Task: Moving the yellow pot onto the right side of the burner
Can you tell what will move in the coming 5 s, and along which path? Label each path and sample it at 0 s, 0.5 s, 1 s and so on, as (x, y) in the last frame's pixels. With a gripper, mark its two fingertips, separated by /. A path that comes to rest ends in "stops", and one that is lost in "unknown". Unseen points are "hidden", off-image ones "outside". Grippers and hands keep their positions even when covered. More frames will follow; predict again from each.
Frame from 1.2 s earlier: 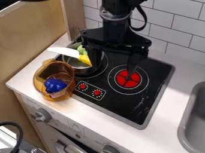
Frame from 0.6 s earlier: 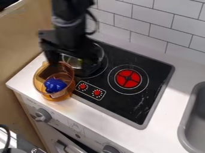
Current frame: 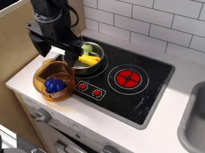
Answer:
translucent yellow pot: (54, 80) (55, 81) (57, 81) (59, 82) (59, 82) (59, 82) (56, 84) (50, 86) (63, 74) (99, 55) (125, 53)
blue toy berries: (55, 86) (55, 86) (58, 86) (62, 86) (61, 86) (59, 86) (55, 88) (49, 90) (62, 78) (97, 59) (124, 58)
black robot gripper: (44, 57)/(70, 67) (53, 62)/(77, 72) (60, 69)/(84, 76) (67, 75)/(91, 80) (68, 81)/(90, 86) (66, 86)/(87, 92) (66, 91)/(81, 96) (66, 94)/(74, 97) (81, 83)/(88, 86) (117, 64)/(122, 67) (140, 62)/(146, 63)

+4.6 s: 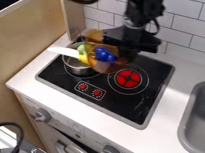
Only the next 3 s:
translucent yellow pot: (106, 52) (130, 53) (133, 61) (130, 70) (129, 73) stops
blue toy berries: (104, 55) (129, 59) (133, 67) (130, 75) (123, 74) (120, 72) (120, 73)
black robot gripper: (124, 61)/(129, 63) (144, 62)/(150, 64) (147, 70)/(152, 71) (144, 80)/(150, 81) (132, 81)/(154, 84) (129, 69)/(159, 75) (115, 52)/(146, 59)

